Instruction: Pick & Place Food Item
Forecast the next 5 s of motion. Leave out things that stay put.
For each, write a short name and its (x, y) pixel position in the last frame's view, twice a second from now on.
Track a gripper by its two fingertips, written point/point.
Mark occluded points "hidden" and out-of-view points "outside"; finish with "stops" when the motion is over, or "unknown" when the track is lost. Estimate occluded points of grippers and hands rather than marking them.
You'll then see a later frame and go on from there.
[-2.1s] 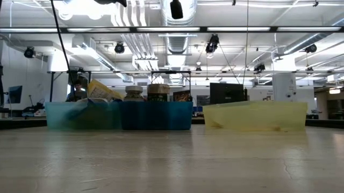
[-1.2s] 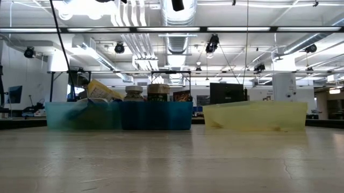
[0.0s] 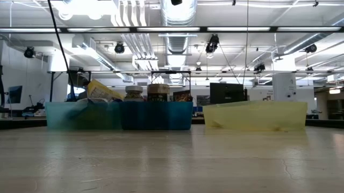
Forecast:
spoon with orange handle: (176, 1) (177, 1) (176, 1) (176, 1) (184, 8) (230, 46) (239, 84) (236, 110) (233, 121) (233, 125) hidden
robot's right gripper: outside outside outside outside outside (231, 48)/(231, 48) (243, 95)/(243, 95) (238, 117)/(238, 117) (240, 127)/(240, 127) (240, 123)/(242, 124) (236, 113)/(244, 116)

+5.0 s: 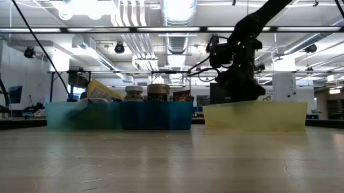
robot's left gripper: outside outside outside (127, 12)/outside (105, 28)/(95, 6) (101, 43)/(89, 25) (85, 45)/(66, 25) (73, 41)/(50, 22) (75, 47)/(52, 29) stops
robot's right gripper: (236, 113)/(244, 116) (238, 111)/(247, 113) (228, 74)/(236, 77) (251, 7)/(256, 22) outside outside/(274, 6) outside/(283, 9) outside/(293, 9) outside/(293, 18) stops

